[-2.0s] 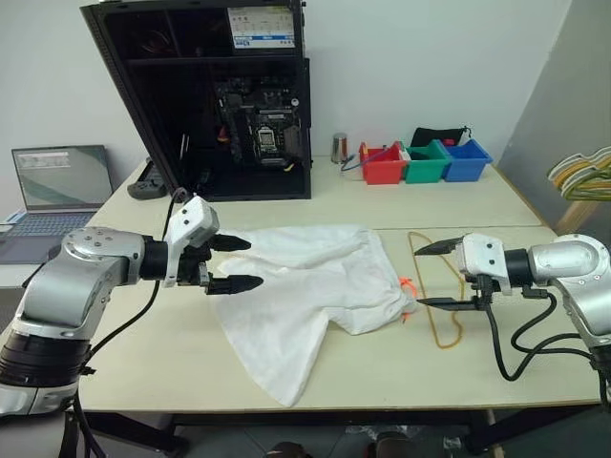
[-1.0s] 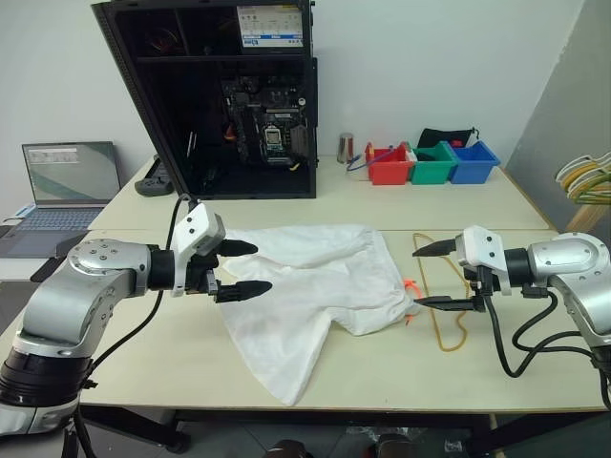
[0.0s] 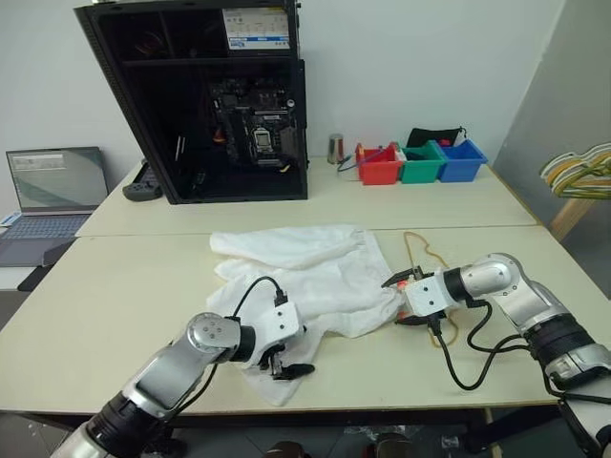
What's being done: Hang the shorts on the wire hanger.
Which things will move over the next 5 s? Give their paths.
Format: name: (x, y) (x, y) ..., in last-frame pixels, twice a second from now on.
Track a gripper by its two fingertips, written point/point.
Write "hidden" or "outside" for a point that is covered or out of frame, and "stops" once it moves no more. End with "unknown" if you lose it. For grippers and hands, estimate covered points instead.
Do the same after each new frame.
white shorts: (300, 295) (298, 292) (289, 211) (280, 130) (282, 132) (293, 241) (300, 293) (307, 305) (305, 312) (291, 314) (288, 314)
yellow wire hanger: (440, 287) (437, 286) (426, 282) (415, 278) (407, 275) (423, 282) (427, 285) (425, 284) (423, 284) (413, 281) (410, 280)
left gripper: (305, 329)/(315, 368) (296, 336)/(300, 350) (261, 209)/(265, 220) (226, 81)/(231, 90) (221, 84)/(225, 92) (219, 265)/(221, 273) (218, 352)/(220, 361) (206, 361)/(204, 378) (232, 325)/(222, 365) (304, 249)/(308, 282) (313, 272)/(319, 305)
right gripper: (381, 286)/(394, 323) (386, 304)/(390, 314) (379, 201)/(381, 210) (372, 98)/(373, 106) (361, 147)/(361, 154) (359, 272)/(362, 279) (372, 336)/(375, 343) (398, 338)/(402, 353) (429, 322)/(431, 350) (450, 288)/(437, 305) (433, 296)/(422, 311)

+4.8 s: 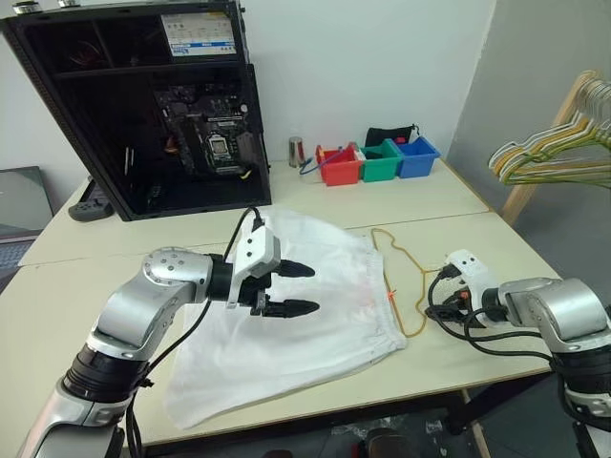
white shorts: (287, 314) (289, 313) (296, 312) (298, 313) (283, 317) (279, 321) (275, 324) stops
yellow wire hanger: (409, 280) (411, 281) (419, 283) (439, 265) (439, 240) (408, 229) (377, 218) (358, 212) (360, 216) (360, 219) (368, 227)
left gripper: (315, 273)/(320, 306) (311, 270)/(317, 303) (308, 265)/(316, 298) (306, 245)/(314, 277) (301, 206)/(309, 235) (304, 222)/(310, 248) (308, 238)/(311, 260) (308, 250)/(309, 264) (303, 249)/(305, 258) (297, 245)/(299, 250) (304, 228)/(305, 234)
right gripper: (437, 293)/(425, 311) (427, 300)/(418, 311) (429, 308)/(423, 313) (458, 298)/(454, 302) (478, 277)/(475, 281) (452, 247)/(450, 251) (427, 217)/(425, 220) (409, 199)/(409, 205) (409, 202)/(409, 217) (411, 199)/(409, 229) (424, 219)/(416, 254)

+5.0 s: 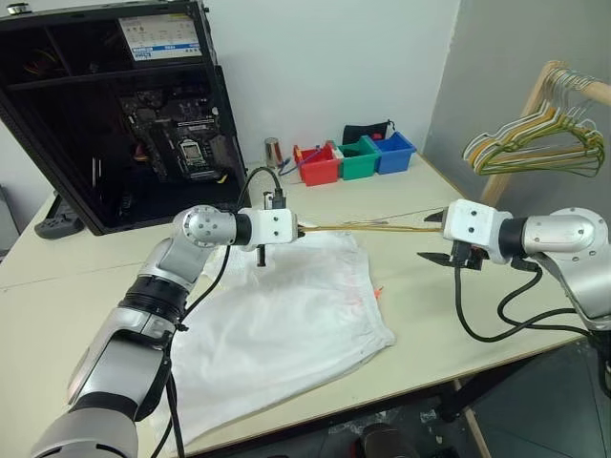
white shorts: (273, 326) (273, 326) (273, 326) (273, 326) (276, 323) (289, 318) (298, 314) (291, 314) (293, 312) stops
yellow wire hanger: (368, 227) (369, 234) (368, 234) (365, 232) (403, 235) (455, 285) (470, 330) (447, 328) (436, 313) (432, 317) (424, 298)
left gripper: (304, 228)/(305, 234) (310, 227)/(309, 233) (311, 226)/(311, 232) (307, 217)/(307, 237) (289, 199)/(296, 236) (282, 234)/(296, 277) (286, 271)/(303, 312) (286, 257)/(303, 299) (284, 257)/(301, 300) stops
right gripper: (424, 219)/(416, 254) (427, 219)/(422, 248) (426, 225)/(425, 239) (424, 232)/(424, 237) (449, 260)/(448, 265) (487, 338)/(486, 343) (494, 397)/(493, 402) (460, 394)/(459, 399) (444, 372)/(443, 376) (436, 371)/(435, 375) (421, 346)/(421, 350)

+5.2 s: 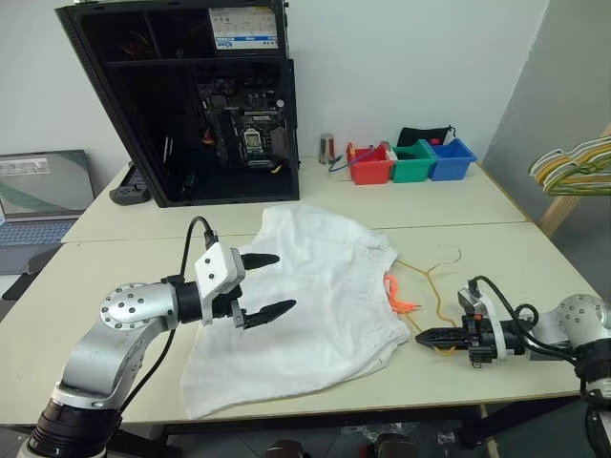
white shorts: (296, 310) (316, 284) (303, 280) (291, 286) (280, 293) (276, 296) (272, 301) (271, 302) stops
yellow wire hanger: (420, 291) (420, 234) (367, 205) (352, 209) (338, 213) (336, 216) (335, 219) (318, 219) (301, 204) stops
left gripper: (280, 259)/(296, 302) (279, 245)/(292, 291) (251, 129)/(254, 162) (270, 162)/(271, 189) (289, 196)/(287, 217) (285, 208)/(283, 221) (281, 221)/(280, 228) (264, 243)/(264, 248) (251, 244)/(253, 248) stops
right gripper: (415, 336)/(415, 340) (422, 282)/(422, 286) (411, 239)/(409, 244) (405, 233)/(403, 238) (399, 226)/(398, 232) (402, 220)/(399, 236) (405, 212)/(401, 241) (455, 226)/(439, 264) (377, 254)/(370, 265) (345, 260)/(341, 265) (339, 258)/(338, 262)

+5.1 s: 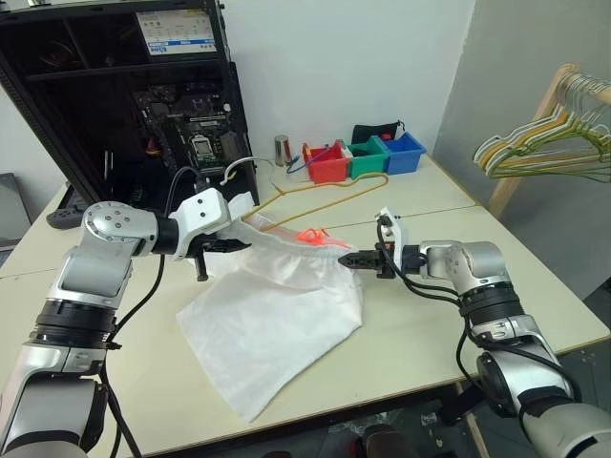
white shorts: (270, 305) (277, 309) (284, 313) (290, 316) (293, 319) (306, 311) (319, 303) (320, 302) (320, 302) (322, 299) (324, 297)
yellow wire hanger: (301, 200) (300, 219) (299, 243) (298, 258) (296, 267) (310, 263) (323, 260) (325, 257) (326, 256) (331, 251) (336, 246)
left gripper: (249, 241)/(251, 245) (248, 254)/(250, 258) (246, 270)/(248, 274) (243, 279)/(245, 283) (240, 283)/(241, 288) (256, 272)/(257, 277) (274, 263)/(274, 268) (276, 258)/(276, 263) (274, 256)/(273, 263) (267, 241)/(265, 260) (260, 226)/(256, 257)
right gripper: (339, 258)/(338, 261) (354, 261)/(354, 264) (371, 265)/(369, 269) (383, 269)/(381, 273) (388, 274)/(384, 280) (384, 268)/(381, 273) (387, 262)/(383, 272) (395, 252)/(391, 281) (382, 254)/(376, 278) (386, 257)/(382, 274) (391, 261)/(388, 271)

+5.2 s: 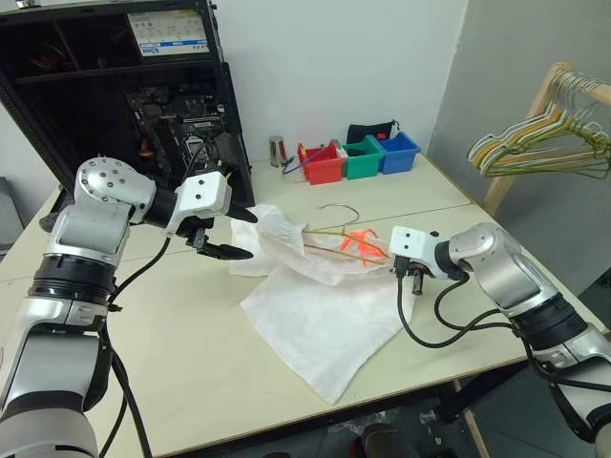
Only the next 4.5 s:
white shorts: (325, 296) (385, 288) (460, 277) (535, 267) (551, 267) (559, 269) (551, 277) (541, 275) (532, 265) (549, 297)
left gripper: (258, 220)/(253, 256) (313, 200)/(317, 243) (381, 182)/(394, 228) (450, 165)/(472, 213) (468, 150)/(495, 198) (467, 147)/(494, 196) (454, 144)/(482, 191) (435, 151)/(460, 196) (343, 169)/(371, 198) (229, 235)/(276, 242)
right gripper: (392, 262)/(390, 269) outside outside outside outside outside outside outside (501, 186)/(579, 218) (397, 230)/(452, 225)

